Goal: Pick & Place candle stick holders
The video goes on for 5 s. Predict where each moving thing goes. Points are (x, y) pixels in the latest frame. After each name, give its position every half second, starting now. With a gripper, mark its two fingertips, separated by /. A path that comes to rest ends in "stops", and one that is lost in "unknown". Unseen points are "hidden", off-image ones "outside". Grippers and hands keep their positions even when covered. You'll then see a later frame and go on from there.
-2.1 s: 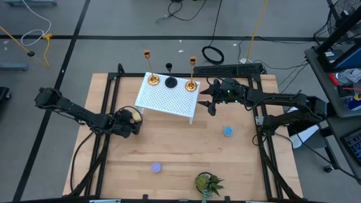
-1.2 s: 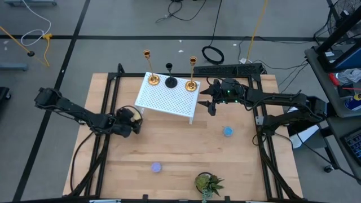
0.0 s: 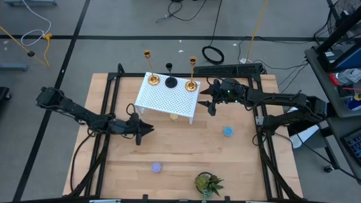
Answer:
yellow candle: (174, 116) (174, 116) (174, 116) (174, 116) (174, 116) hidden hidden (151, 93) (151, 88) stops
white perforated shelf: (168, 95) (168, 94) (168, 92) (169, 90) stops
gold candlestick holder: (151, 70) (152, 69) (152, 67) (154, 65) stops
black candlestick holder: (170, 78) (171, 76) (171, 74) (172, 71) stops
gold candlestick holder: (192, 77) (192, 75) (193, 73) (193, 70) stops
robot's left gripper: (154, 127)/(154, 129) (169, 128)/(170, 134) (177, 122)/(178, 127) (175, 116)/(176, 120) (175, 118)/(176, 122) (175, 120)/(175, 120) (175, 128)/(175, 129) (158, 104)/(158, 104) (154, 91)/(154, 91) stops

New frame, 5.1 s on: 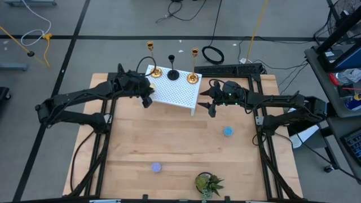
purple candle: (156, 167) (156, 167) (156, 167) (156, 167) (158, 164) (160, 161) (167, 145) (173, 107) (167, 88) stops
robot's left gripper: (153, 89)/(154, 91) (150, 85)/(152, 89) (156, 119)/(154, 124) (159, 154)/(157, 159) (157, 160)/(157, 164) (158, 161)/(158, 161) (168, 142)/(168, 142) (175, 99)/(175, 100) (167, 83)/(167, 83) (166, 84)/(166, 85) (162, 76)/(164, 80)
robot's right gripper: (198, 102)/(200, 94) (198, 102)/(200, 94) (198, 102)/(200, 94) (198, 102)/(200, 94) (198, 102)/(200, 94) (198, 102)/(200, 94) (198, 103)/(200, 94) (199, 105)/(201, 96) (200, 108)/(200, 100) (200, 108)/(200, 100) (204, 116)/(203, 107)

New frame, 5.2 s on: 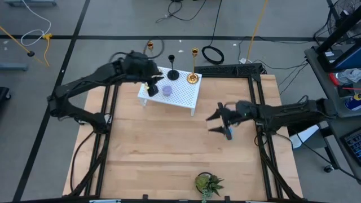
blue candle: (228, 131) (228, 131) (228, 131) hidden hidden (225, 134) (210, 125) (190, 109) (189, 96) stops
robot's left gripper: (162, 74)/(163, 77) (166, 87)/(166, 89) (168, 94)/(168, 96) (168, 95)/(168, 97) (168, 95)/(168, 97) (168, 95)/(168, 97) (169, 97)/(169, 98) (169, 98)/(169, 100) (169, 98)/(169, 100) (169, 98)/(169, 100) (146, 90)/(147, 92)
robot's right gripper: (208, 128)/(206, 119) (228, 140)/(229, 131) (223, 137)/(224, 131) (225, 137)/(226, 132) (224, 134)/(225, 131) (226, 137)/(226, 137) (216, 136)/(216, 136) (190, 111)/(190, 111) (190, 100)/(190, 100) (187, 100)/(186, 96) (199, 106)/(199, 101)

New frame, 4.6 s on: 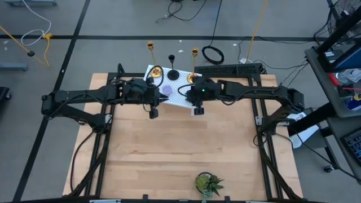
robot's left gripper: (168, 97)/(168, 98) (139, 88)/(140, 90) (131, 96)/(132, 98) (137, 106)/(137, 108) (142, 111)/(142, 113) stops
robot's right gripper: (186, 99)/(186, 94) (205, 109)/(204, 105) (224, 113)/(224, 109) (230, 120)/(229, 116) (230, 123)/(229, 119) (227, 124)/(226, 120) stops

